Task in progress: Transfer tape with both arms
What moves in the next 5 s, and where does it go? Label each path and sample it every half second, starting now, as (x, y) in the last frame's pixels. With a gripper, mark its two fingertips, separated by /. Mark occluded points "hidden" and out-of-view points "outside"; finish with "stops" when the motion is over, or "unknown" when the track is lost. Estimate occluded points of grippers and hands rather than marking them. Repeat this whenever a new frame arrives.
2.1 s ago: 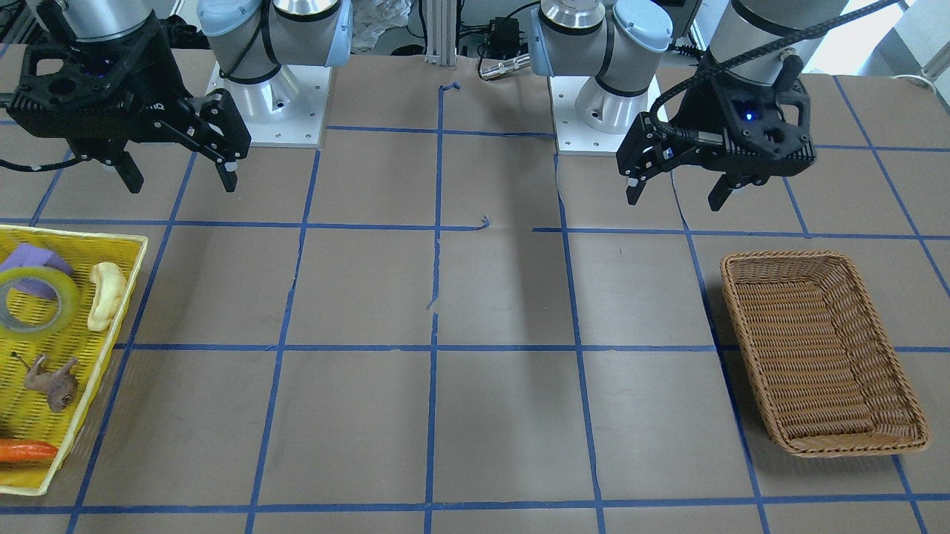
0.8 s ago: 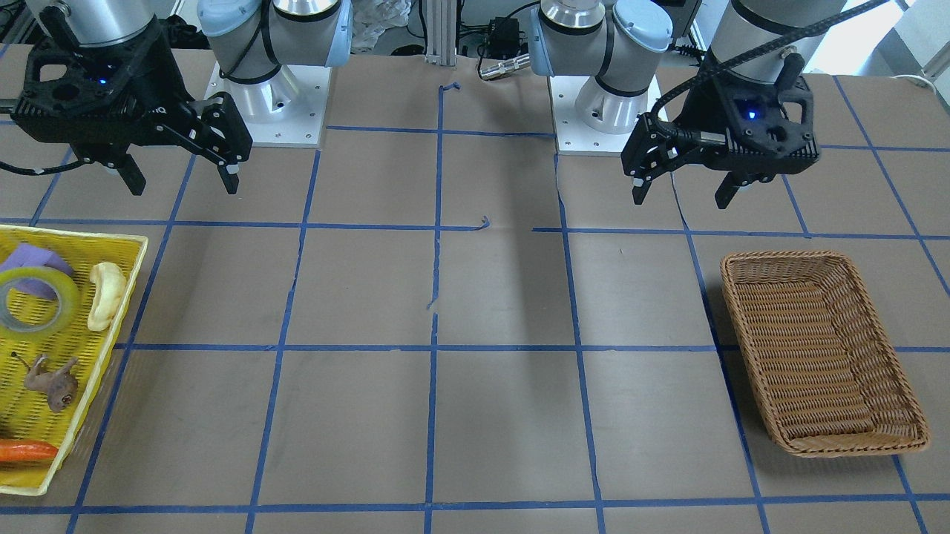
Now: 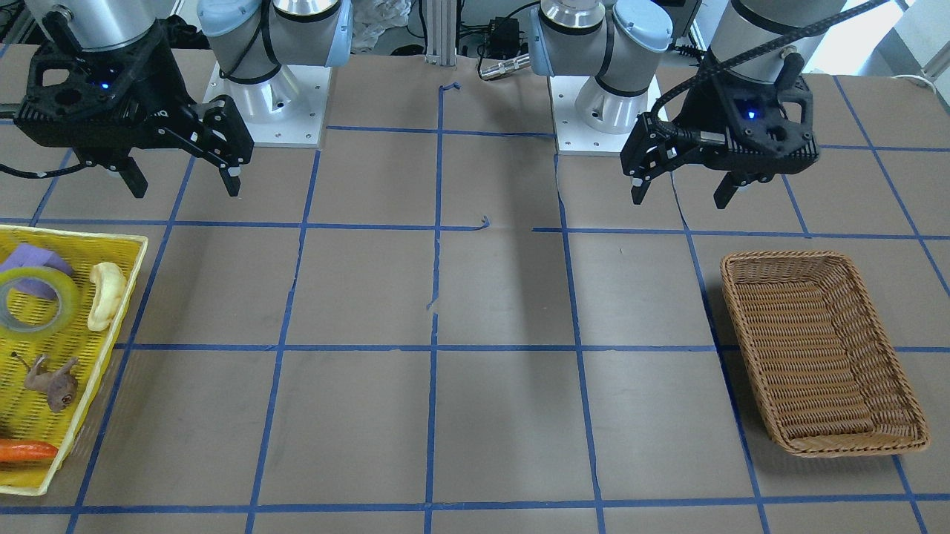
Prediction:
yellow tape roll: (36, 301) (36, 301) (36, 301) (36, 301) (36, 301) (36, 301) (36, 301) (27, 298) (17, 295) (51, 307) (170, 348)
robot's right gripper: (232, 191)/(147, 192) (232, 191)/(147, 192) (208, 199)/(123, 201) (79, 232)/outside outside (17, 313)/outside (30, 307)/outside (17, 303)/outside (3, 310)/outside outside (141, 368)/(123, 379)

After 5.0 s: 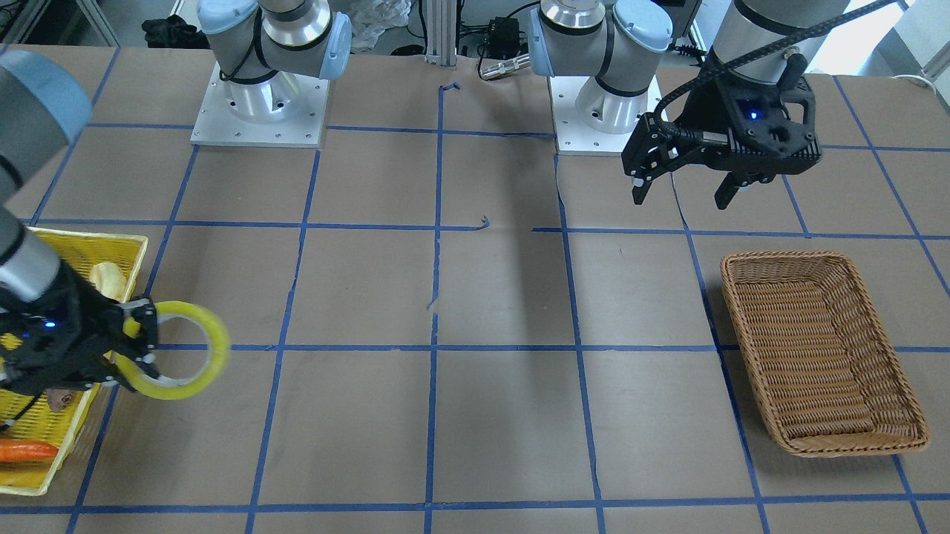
yellow tape roll: (175, 350) (308, 376) (381, 405) (415, 438) stops
robot's left gripper: (714, 206)/(639, 202) (714, 206)/(638, 202) (714, 206)/(638, 202) (714, 206)/(639, 202) (714, 206)/(639, 202) (715, 207)/(639, 202) (714, 212)/(638, 208) (704, 253)/(628, 249) (606, 363)/(533, 359) (520, 444)/(453, 441) (479, 467)/(416, 464)
robot's right gripper: (150, 371)/(133, 381) (304, 396)/(290, 406) (370, 436)/(356, 446) (398, 458)/(385, 467) (406, 459)/(391, 469) (409, 435)/(350, 465) (341, 341)/(268, 362) (281, 216)/(202, 227) (274, 180)/(194, 188) (275, 183)/(195, 192) (268, 186)/(185, 194)

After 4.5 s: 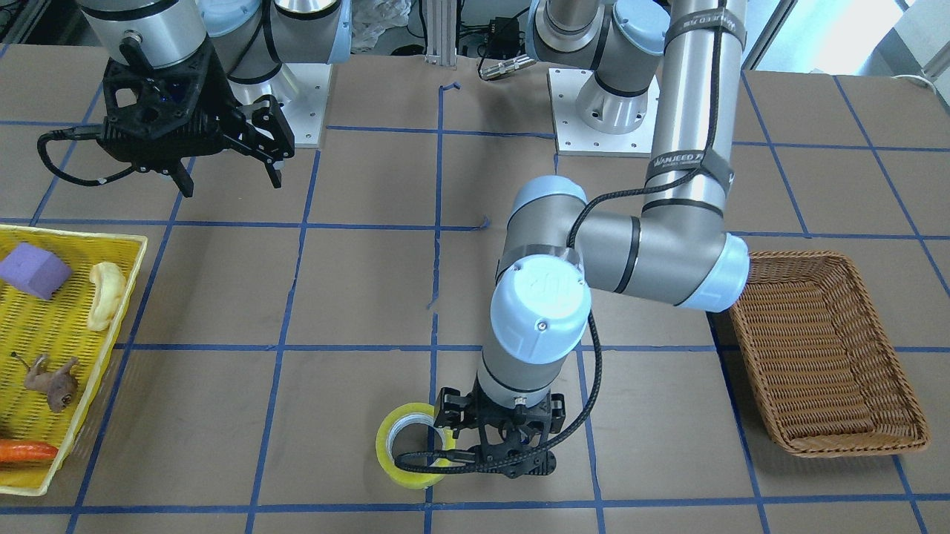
yellow tape roll: (416, 445) (416, 445) (436, 442) (499, 433) (562, 424) (635, 410) (719, 392) (802, 374) (817, 371) stops
robot's left gripper: (524, 440)/(457, 437) (481, 468)/(417, 465) (459, 460)/(413, 456) (438, 454)/(424, 452) (537, 439)/(521, 438) (726, 406)/(710, 405) (867, 362)/(853, 359) (867, 386)/(854, 382) (856, 390)/(831, 382) (880, 385)/(816, 365) (769, 342)/(696, 331)

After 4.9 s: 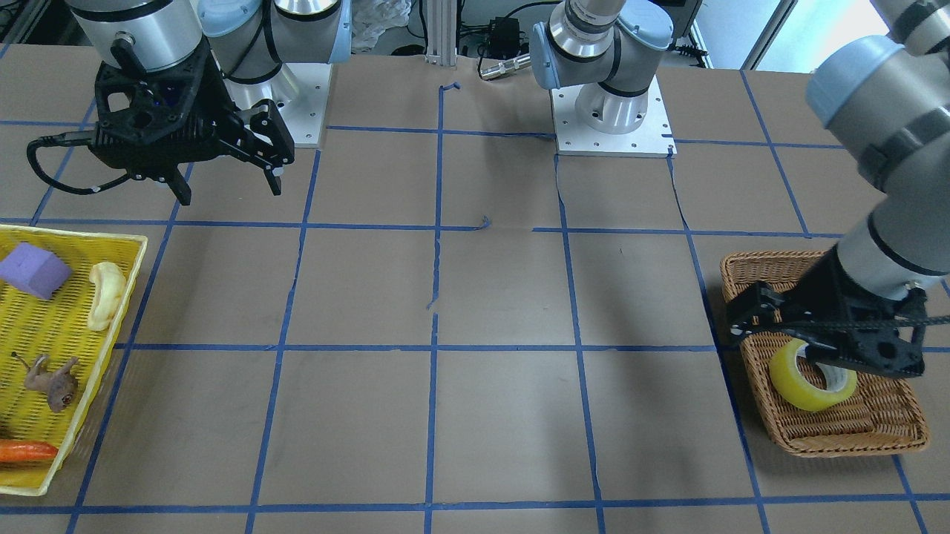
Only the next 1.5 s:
robot's left gripper: (802, 357)/(730, 343) (696, 267)/(623, 260) (691, 196)/(616, 188) (691, 198)/(616, 190)

